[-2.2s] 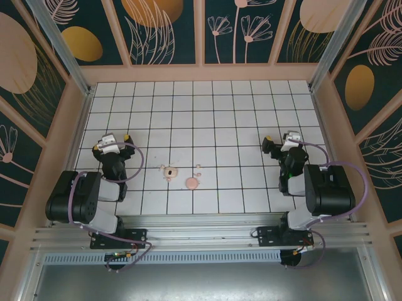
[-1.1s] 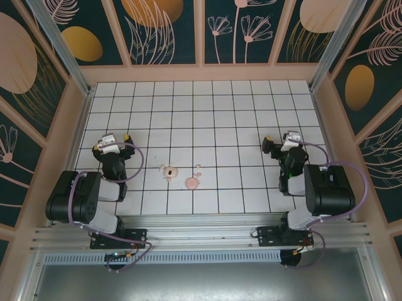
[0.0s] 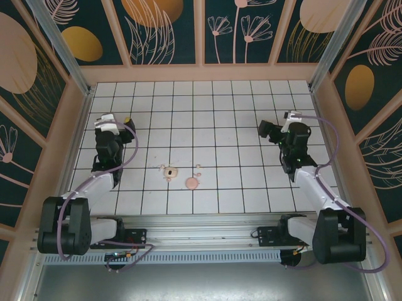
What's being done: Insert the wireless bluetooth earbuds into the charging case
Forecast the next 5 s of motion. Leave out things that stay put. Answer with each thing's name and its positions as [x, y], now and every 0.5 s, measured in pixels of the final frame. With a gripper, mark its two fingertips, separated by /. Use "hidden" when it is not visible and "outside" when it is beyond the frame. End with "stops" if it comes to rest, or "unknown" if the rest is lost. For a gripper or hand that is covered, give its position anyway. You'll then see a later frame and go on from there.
robot's left gripper: [107, 123]/[126, 119] [131, 119]/[148, 116] [139, 132]/[155, 129] [144, 139]/[159, 135] [146, 138]/[160, 134] [146, 139]/[161, 136] [146, 145]/[160, 142] [147, 146]/[161, 143] [147, 141]/[160, 138] [152, 123]/[163, 123] [168, 116]/[175, 123]
robot's right gripper: [265, 122]/[287, 126] [235, 129]/[256, 136] [206, 150]/[225, 156] [191, 163]/[208, 168] [184, 167]/[200, 173] [184, 177]/[199, 181] [186, 183]/[200, 187] [189, 185]/[200, 189] [190, 172]/[200, 176] [194, 137]/[203, 142] [200, 115]/[206, 120]

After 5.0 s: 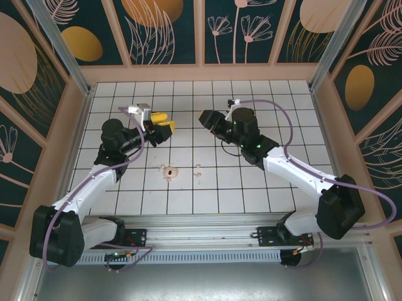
robot's left gripper: [167, 116]/[174, 122] [179, 118]/[186, 128] [184, 116]/[188, 123] [186, 114]/[189, 119] [187, 115]/[190, 119] [190, 118]/[191, 121] [192, 120]/[192, 123] [192, 116]/[192, 119] stops
robot's right gripper: [200, 115]/[206, 121] [187, 114]/[192, 118] [181, 116]/[185, 120] [183, 114]/[187, 118] [184, 114]/[188, 118] [185, 116]/[192, 120] [204, 119]/[212, 113] [204, 126]/[208, 111] [200, 125]/[199, 112] [198, 124]/[197, 112] [197, 118]/[196, 113]

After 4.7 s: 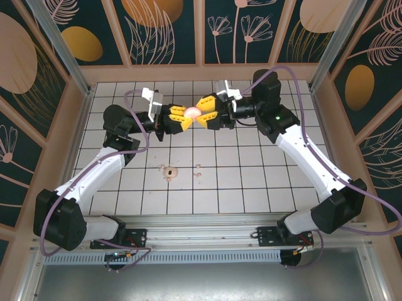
round pink charging case: [192, 114] [193, 116] [205, 122] [199, 135] [191, 137] [190, 136] [190, 137] [192, 139] [178, 133] [166, 129] [160, 130]
robot's left gripper: [192, 115]/[192, 119] [193, 112]/[194, 123] [191, 118]/[195, 129] [187, 126]/[191, 138] [189, 130]/[191, 143] [190, 132]/[191, 142] [191, 138]/[191, 142] [191, 141]/[191, 146] [187, 137]/[188, 140] [167, 133]/[169, 134] [162, 132]/[164, 133]
robot's right gripper: [197, 120]/[196, 110] [197, 118]/[197, 114] [207, 124]/[208, 120] [202, 139]/[202, 135] [194, 141]/[195, 137] [193, 139]/[193, 135] [195, 141]/[195, 133] [199, 129]/[201, 119] [209, 122]/[215, 115] [209, 140]/[219, 141] [198, 168]/[208, 173]

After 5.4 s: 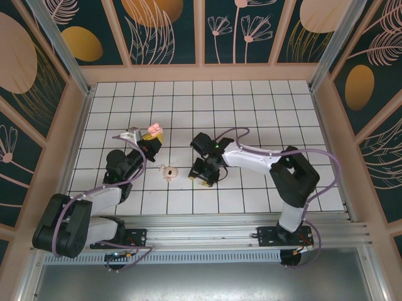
pink earbud: hidden hidden [199, 174] [199, 174] [204, 174] hidden hidden [227, 180] stops
robot's right gripper: [194, 179]/[203, 183] [194, 175]/[202, 178] [198, 173]/[205, 176] [198, 174]/[202, 175] [202, 174]/[205, 175] [216, 176]/[219, 174] [227, 180]/[230, 177] [224, 177]/[233, 171] [222, 174]/[231, 177] [225, 178]/[232, 182] [226, 178]/[231, 181]

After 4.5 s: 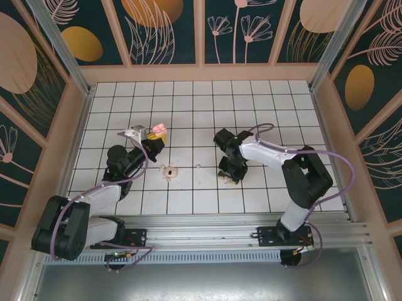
round pink charging case: [160, 130] [160, 130] [167, 133] [176, 137] [185, 140] [187, 140] [188, 140] [189, 139] stops
pink earbud: [228, 180] [227, 180] hidden hidden hidden hidden hidden [197, 135] [195, 136] [193, 136] [191, 136]
robot's left gripper: [161, 134]/[164, 135] [162, 134]/[164, 135] [162, 134]/[164, 136] [172, 141]/[175, 142] [186, 145]/[187, 148] [190, 148]/[192, 151] [190, 147]/[192, 150] [191, 143]/[192, 146] stops
robot's right gripper: [225, 178]/[232, 181] [226, 178]/[232, 181] [227, 180]/[231, 182] [228, 169]/[231, 169] [207, 140]/[211, 139] [196, 136]/[200, 135] [194, 138]/[198, 137] [197, 136]/[201, 135] [197, 135]/[201, 134] [194, 136]/[198, 135] [192, 134]/[195, 133]

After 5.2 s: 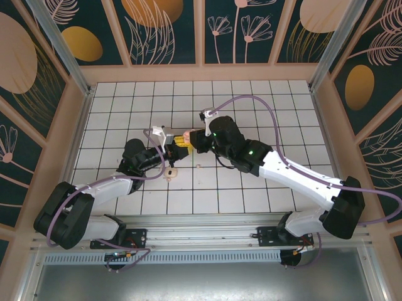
robot's right gripper: [192, 134]/[196, 133] [192, 134]/[196, 133] [189, 136]/[195, 134] [187, 134]/[197, 131] [196, 127]/[204, 126] [192, 128]/[198, 128] [192, 129]/[198, 128] [192, 129]/[197, 128] [189, 130]/[194, 129] [188, 129]/[193, 128] [194, 124]/[200, 124]

